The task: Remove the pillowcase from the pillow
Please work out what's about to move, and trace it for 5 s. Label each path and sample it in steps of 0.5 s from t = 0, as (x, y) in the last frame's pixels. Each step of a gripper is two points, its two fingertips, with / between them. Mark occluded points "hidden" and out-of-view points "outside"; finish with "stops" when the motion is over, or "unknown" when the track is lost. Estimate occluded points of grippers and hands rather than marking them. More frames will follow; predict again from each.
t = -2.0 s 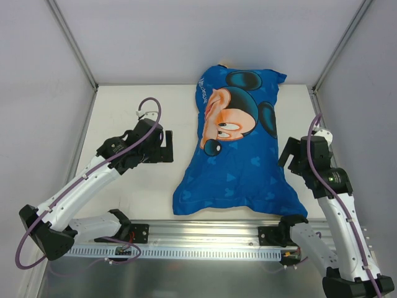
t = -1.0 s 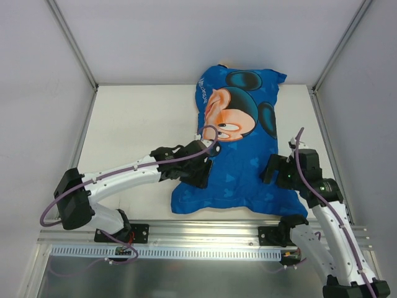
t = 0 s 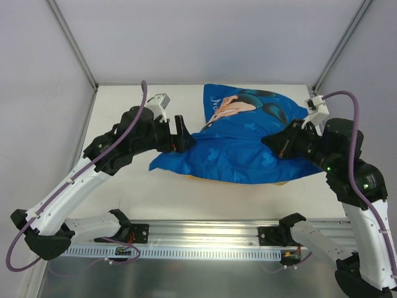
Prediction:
blue and yellow Mickey Mouse pillowcase: (246, 138) (222, 134) (220, 133) (217, 133) (210, 130) (210, 130) (213, 128) (216, 127) (215, 127) (215, 127) (213, 133)
robot's left gripper: (175, 139)/(195, 141) (138, 138)/(163, 137) (171, 180)/(195, 184) (181, 179)/(182, 179) (143, 167)/(165, 159) (144, 189)/(164, 179) (155, 169)/(155, 168) (139, 162)/(140, 162) (137, 165)/(137, 164) (138, 164)/(138, 164) (134, 156)/(135, 155)
robot's right gripper: (264, 139)/(264, 139) (183, 160)/(201, 156) (251, 142)/(271, 148) (259, 154)/(279, 161) (260, 159)/(280, 165) (274, 157)/(293, 166) (292, 151)/(303, 169) (297, 150)/(299, 169) (302, 146)/(300, 165) (295, 141)/(294, 160) (305, 138)/(305, 138)

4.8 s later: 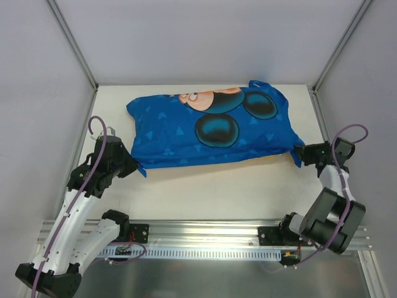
blue and yellow Mickey Mouse pillowcase: (215, 127) (211, 144) (207, 183) (208, 152) (206, 152) (186, 153) (173, 153) stops
robot's left gripper: (137, 163)/(138, 163) (115, 139)/(116, 138) (91, 143)/(91, 143) (125, 109)/(148, 101) (144, 145)/(164, 141) (149, 156)/(169, 153) (186, 151)/(207, 157) (194, 151)/(210, 157) (178, 150)/(192, 153) (178, 152)/(193, 154) (194, 146)/(218, 152)
robot's right gripper: (294, 146)/(294, 146) (320, 123)/(320, 123) (327, 123)/(327, 123) (287, 120)/(302, 136) (282, 150)/(290, 157) (225, 173)/(233, 175) (241, 156)/(258, 163) (244, 163)/(260, 170) (219, 160)/(236, 162) (224, 162)/(224, 162) (244, 162)/(244, 162)

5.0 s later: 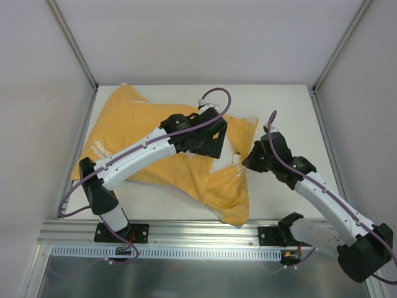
robot's left gripper: (191, 147)/(215, 153) (206, 150)/(218, 155) (195, 138)/(200, 139) (189, 139)/(190, 139) (175, 134)/(176, 134) (202, 127)/(224, 132) (222, 153)/(243, 166) (215, 159)/(233, 169) (212, 162)/(213, 162) (211, 166)/(212, 166) (207, 166)/(208, 166)
robot's right gripper: (244, 162)/(244, 162) (245, 166)/(245, 166) (249, 169)/(249, 169) (254, 174)/(254, 174) (258, 177)/(258, 177) (254, 182)/(254, 182) (258, 179)/(258, 179) (258, 180)/(258, 180) (251, 173)/(266, 178) (231, 151)/(246, 153) (245, 146)/(245, 146)

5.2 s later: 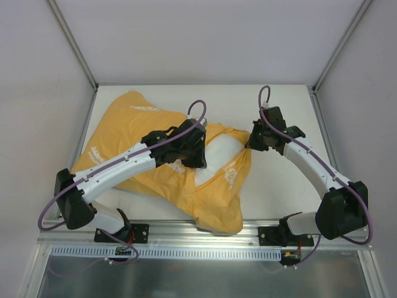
blue and yellow Mickey Mouse pillowcase: (165, 158) (163, 162) (169, 166) (177, 169) (184, 170) (183, 158) (183, 155) stops
white pillow: (167, 155) (164, 158) (170, 162) (178, 165) (186, 166) (185, 153) (184, 151) stops
robot's left gripper: (205, 166)/(206, 166) (195, 165)/(196, 165) (190, 165)/(191, 165) (198, 164)/(199, 164) (162, 188)/(165, 188) (159, 139)/(163, 138) (223, 157)/(237, 163) (227, 166)/(244, 174) (217, 169)/(233, 176) (219, 168)/(220, 169) (220, 170)/(222, 170)
robot's right gripper: (247, 145)/(247, 145) (242, 142)/(242, 142) (245, 153)/(245, 153) (262, 153)/(262, 153) (267, 152)/(267, 152) (245, 178)/(245, 178) (254, 170)/(254, 170) (252, 170)/(252, 170) (253, 175)/(253, 175) (253, 175)/(254, 175) (248, 163)/(262, 168)

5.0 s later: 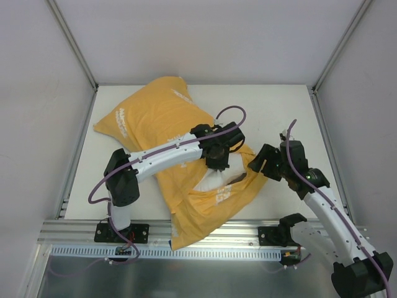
blue and yellow Mickey Mouse pillowcase: (182, 155) (182, 155) (180, 154) (178, 152) (178, 151) (183, 149) (182, 143) (175, 138) (167, 136) (160, 136) (155, 139)
white pillow: (183, 150) (183, 150) (182, 147) (181, 144) (182, 142) (185, 139) (186, 133) (177, 127) (169, 124) (162, 125) (156, 129)
robot's left gripper: (220, 170)/(221, 170) (221, 170)/(222, 170) (217, 166)/(218, 166) (209, 158)/(211, 158) (219, 149)/(220, 149) (226, 147)/(227, 147) (234, 131)/(235, 131) (222, 118)/(223, 118) (209, 107)/(210, 107) (190, 101)/(190, 100) (190, 115)/(191, 114)
robot's right gripper: (249, 165)/(262, 170) (246, 164)/(257, 167) (251, 168)/(251, 168) (247, 155)/(247, 155) (242, 165)/(254, 171) (247, 164)/(264, 170) (216, 195)/(226, 193) (219, 209)/(219, 209) (223, 208)/(223, 208) (209, 206)/(209, 206) (222, 196)/(237, 197)

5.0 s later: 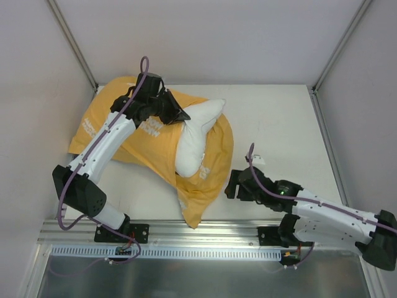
blue and yellow Mickey Mouse pillowcase: (155, 139) (155, 139) (155, 139) (155, 139) (155, 139) (157, 141) (162, 143) (165, 143) (167, 143) (201, 144) (208, 148)
white pillow: (156, 129) (156, 129) (156, 129) (156, 129) (156, 132) (159, 133) (168, 137) (170, 137) (174, 137) (212, 141) (218, 144)
robot's left gripper: (189, 118)/(190, 117) (189, 119)/(190, 119) (189, 119)/(190, 119) (190, 120)/(190, 120) (190, 122)/(191, 121) (191, 118)/(192, 118) (208, 122)/(209, 121) (212, 123)/(213, 123) (216, 125)/(217, 125) (174, 103)/(192, 92) (131, 156)/(152, 145)
robot's right gripper: (225, 191)/(242, 192) (215, 170)/(231, 172) (195, 181)/(210, 180) (197, 171)/(206, 172) (196, 189)/(196, 189) (203, 193)/(203, 193) (221, 151)/(238, 154) (206, 156)/(219, 157) (210, 155)/(210, 155) (270, 154)/(270, 155) (272, 160)/(272, 160)

